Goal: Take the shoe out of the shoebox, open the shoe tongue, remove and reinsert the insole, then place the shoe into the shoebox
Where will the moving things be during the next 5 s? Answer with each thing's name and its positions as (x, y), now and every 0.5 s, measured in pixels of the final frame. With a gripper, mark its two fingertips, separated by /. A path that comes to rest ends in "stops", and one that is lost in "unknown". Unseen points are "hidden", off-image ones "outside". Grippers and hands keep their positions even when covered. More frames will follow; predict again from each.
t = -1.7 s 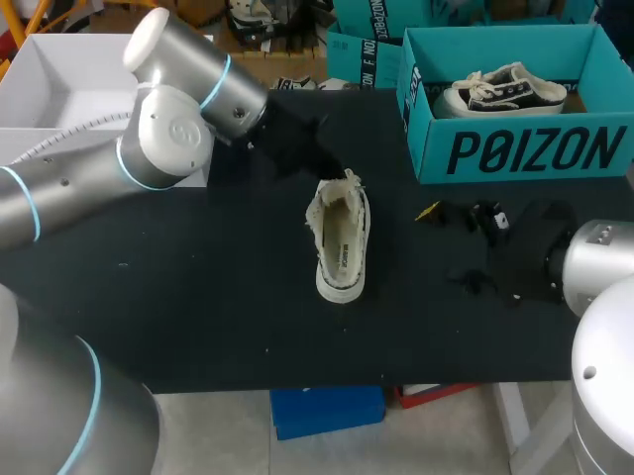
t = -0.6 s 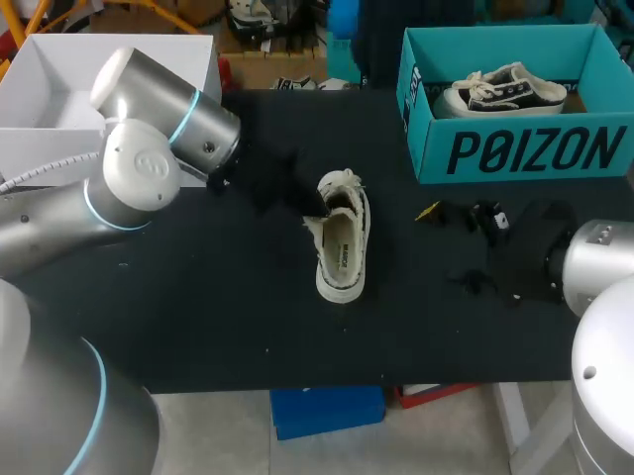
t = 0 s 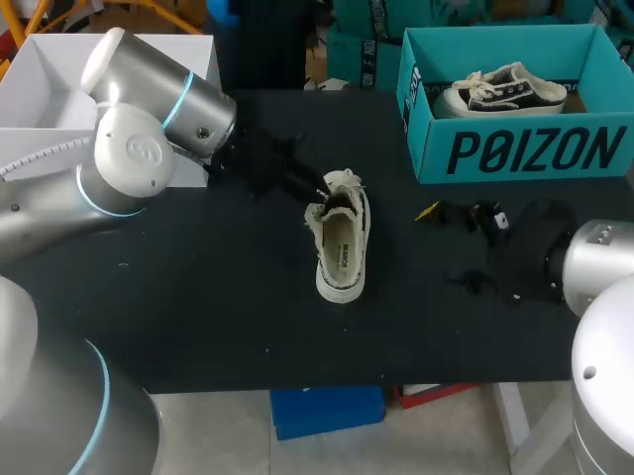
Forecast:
black and white canvas sneaker: (340, 236) (340, 236) (340, 236) (340, 236) (340, 236) (340, 236) (340, 228) (341, 188) (341, 148) (331, 109) (278, 73)
robot's left gripper: (334, 189)/(330, 194) (306, 193)/(296, 201) (309, 200)/(294, 210) (322, 204)/(306, 212) (330, 212)/(314, 219) (334, 217)/(319, 223) (328, 222)/(327, 223) (331, 199)/(330, 200) (339, 141)/(337, 142) (320, 86)/(319, 87) (265, 51)/(263, 53)

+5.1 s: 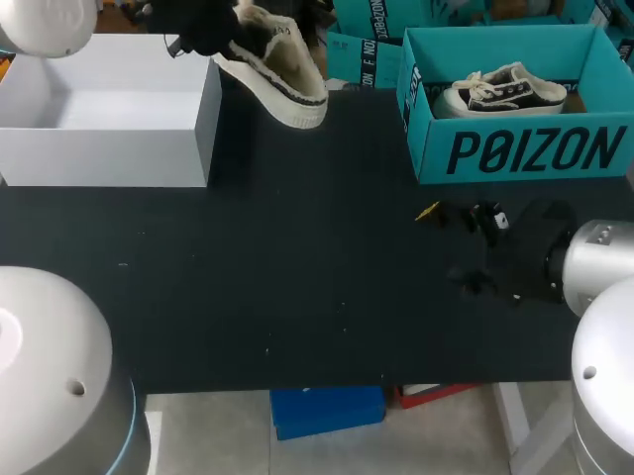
black and white canvas sneaker: (267, 65) (186, 71) (121, 74) (91, 74) (83, 76) (87, 79) (94, 89) (98, 95) (99, 98) (99, 98) (109, 92)
robot's left gripper: (250, 49)/(249, 51) (163, 46)/(162, 48) (96, 73)/(95, 75) (71, 74)/(71, 75) (69, 74)/(68, 76) (79, 75)/(78, 77) (85, 87)/(84, 89) (90, 93)/(90, 95) (91, 95)/(91, 97) (91, 95)/(91, 97) (103, 91)/(102, 92)

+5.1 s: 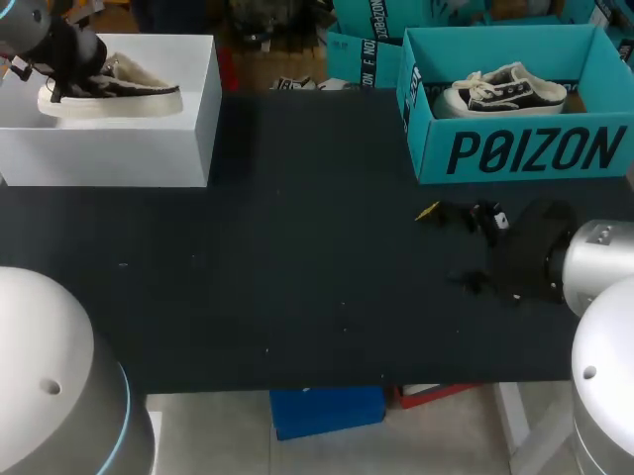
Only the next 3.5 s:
black and white canvas sneaker: (111, 90) (119, 100) (123, 110) (125, 121) (125, 119) (126, 118) (126, 121) (127, 125)
robot's left gripper: (103, 87)/(103, 88) (114, 97)/(114, 98) (119, 112)/(119, 113) (119, 128)/(119, 129) (119, 131)/(118, 133) (124, 134)/(124, 135) (130, 119)/(119, 137) (126, 83)/(106, 112)

